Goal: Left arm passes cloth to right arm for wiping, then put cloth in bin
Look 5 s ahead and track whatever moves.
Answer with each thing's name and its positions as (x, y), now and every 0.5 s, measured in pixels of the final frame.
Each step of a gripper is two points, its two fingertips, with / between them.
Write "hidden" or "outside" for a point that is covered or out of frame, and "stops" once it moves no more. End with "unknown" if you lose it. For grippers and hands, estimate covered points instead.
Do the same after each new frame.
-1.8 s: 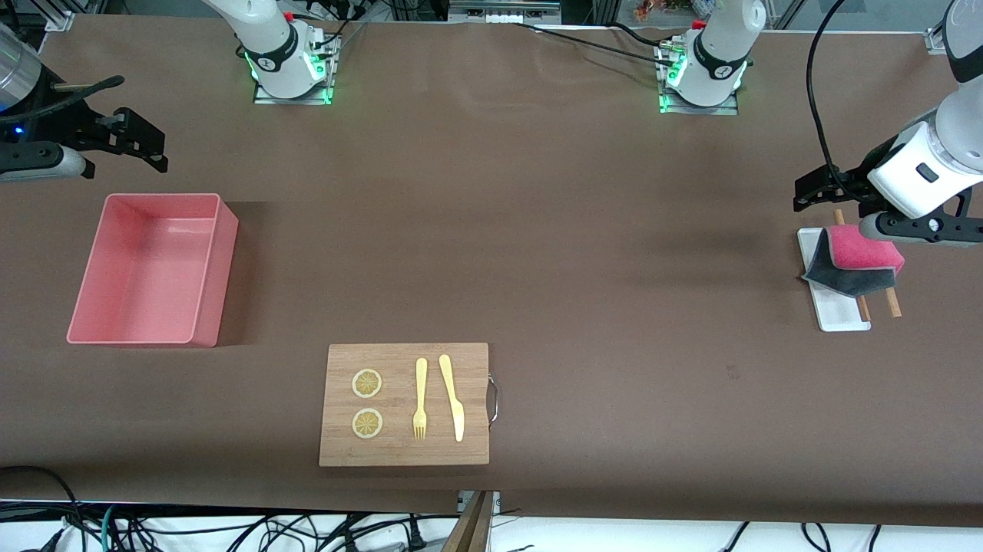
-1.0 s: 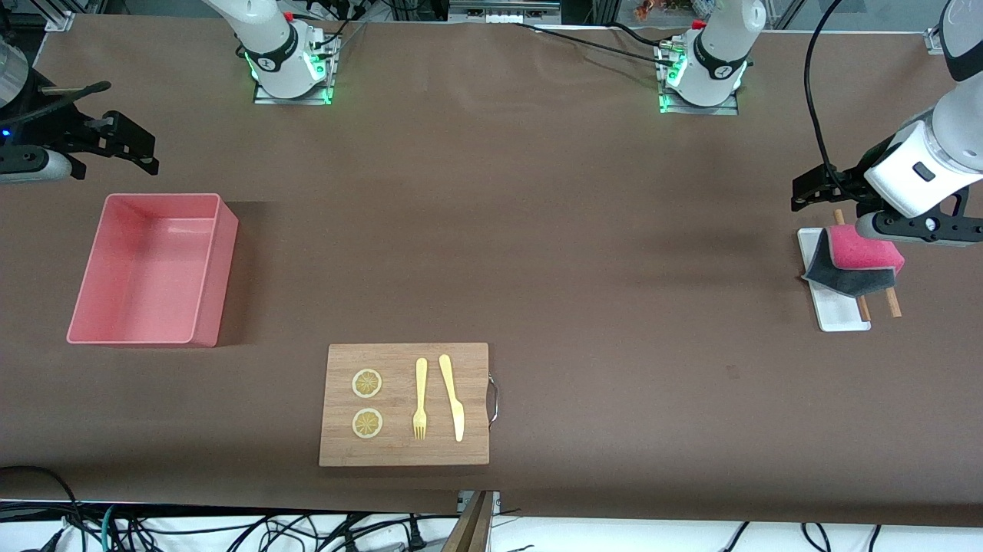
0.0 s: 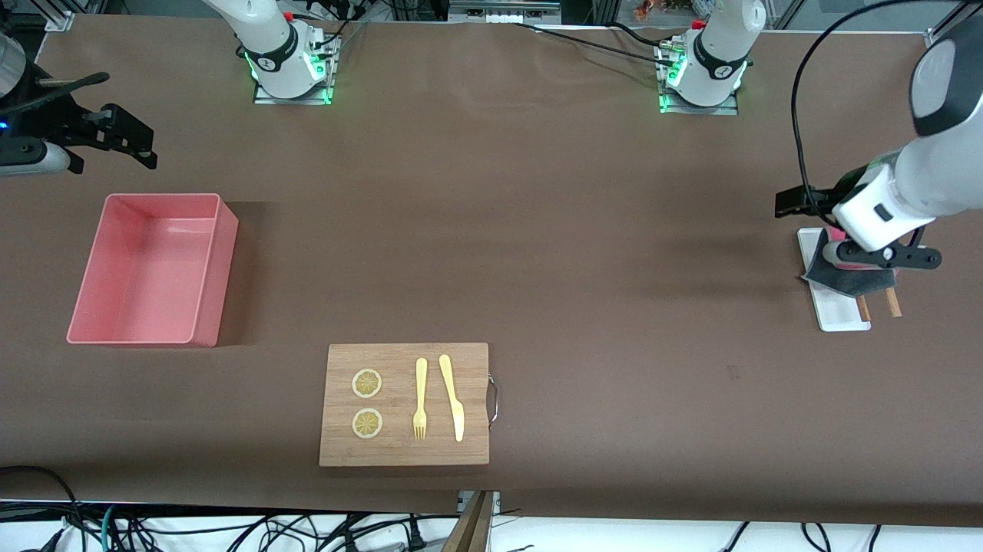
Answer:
pink and grey cloth: (854, 259) hidden (854, 259) (854, 259) (854, 259) (854, 259) (858, 260) (812, 261) (725, 251) (638, 236) (547, 228)
robot's left gripper: (779, 211)/(836, 216) (786, 260)/(841, 268) (802, 257)/(852, 270) (816, 251)/(864, 261) (831, 254)/(871, 260) (846, 257)/(862, 259) (849, 262)/(851, 263) (825, 261)/(826, 261) (740, 245)/(742, 245) (643, 215)/(644, 215) (523, 202)/(524, 202)
robot's right gripper: (84, 169)/(152, 164) (69, 148)/(139, 145) (69, 162)/(139, 159) (74, 168)/(143, 164) (73, 168)/(143, 164) (76, 170)/(145, 166) (81, 179)/(148, 175) (62, 164)/(132, 161) (92, 127)/(164, 117) (215, 165)/(257, 118) (364, 217)/(380, 161)

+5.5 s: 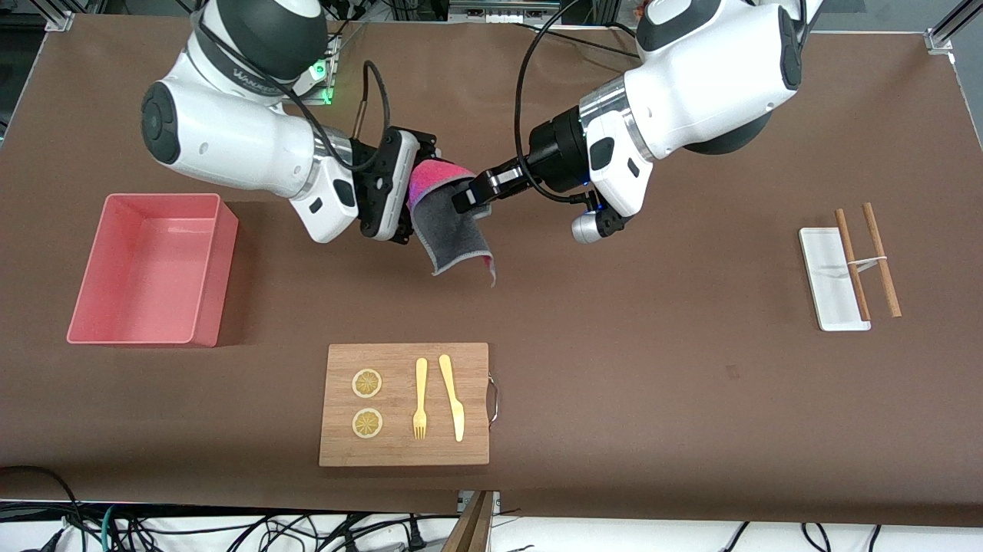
pink and grey cloth: (450, 219) (455, 224) (454, 227) (419, 253) (346, 269) (306, 279) (267, 290) (293, 295) (350, 290) (389, 285) (423, 281)
robot's left gripper: (455, 203)/(456, 203) (457, 208)/(458, 208) (457, 209)/(458, 208) (459, 219)/(476, 212) (552, 254)/(595, 235) (668, 248)/(725, 246) (726, 202)/(788, 213) (754, 200)/(813, 213) (772, 225)/(834, 236) (790, 230)/(856, 238) (799, 226)/(863, 231)
robot's right gripper: (432, 225)/(448, 168) (448, 233)/(465, 180) (455, 219)/(459, 209) (408, 227)/(408, 226) (321, 248)/(322, 247) (250, 255)/(250, 255) (248, 257)/(249, 257) (293, 280)/(294, 280) (356, 274)/(357, 274) (423, 259)/(424, 259) (440, 256)/(441, 257)

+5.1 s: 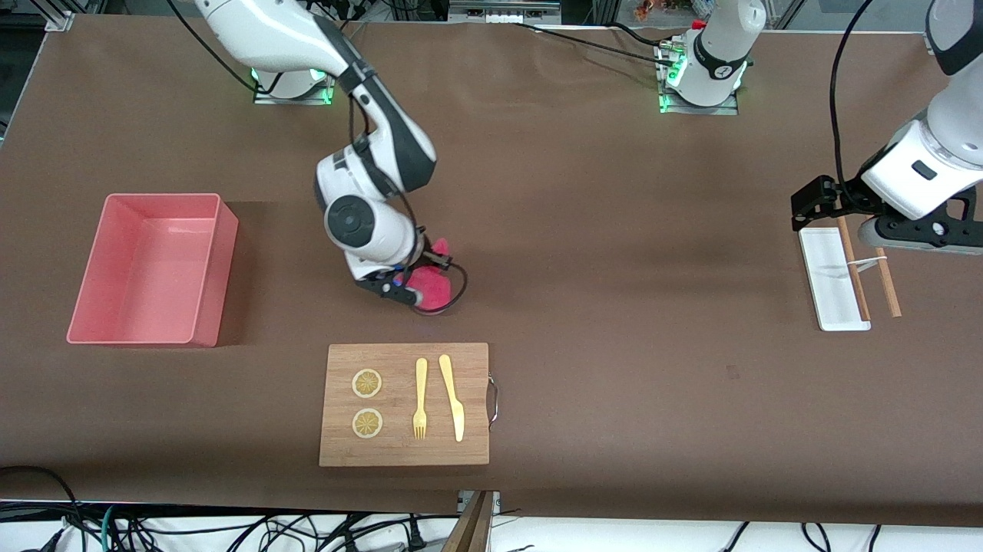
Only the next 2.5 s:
pink and grey cloth: (428, 281) (370, 285) (286, 288) (211, 278) (143, 250) (187, 270)
robot's left gripper: (795, 225)/(860, 231) (792, 210)/(856, 215) stops
robot's right gripper: (430, 261)/(431, 261) (362, 271)/(363, 271) (274, 275)/(275, 275) (193, 253)/(195, 253) (131, 225)/(133, 225) (104, 223)/(139, 220)

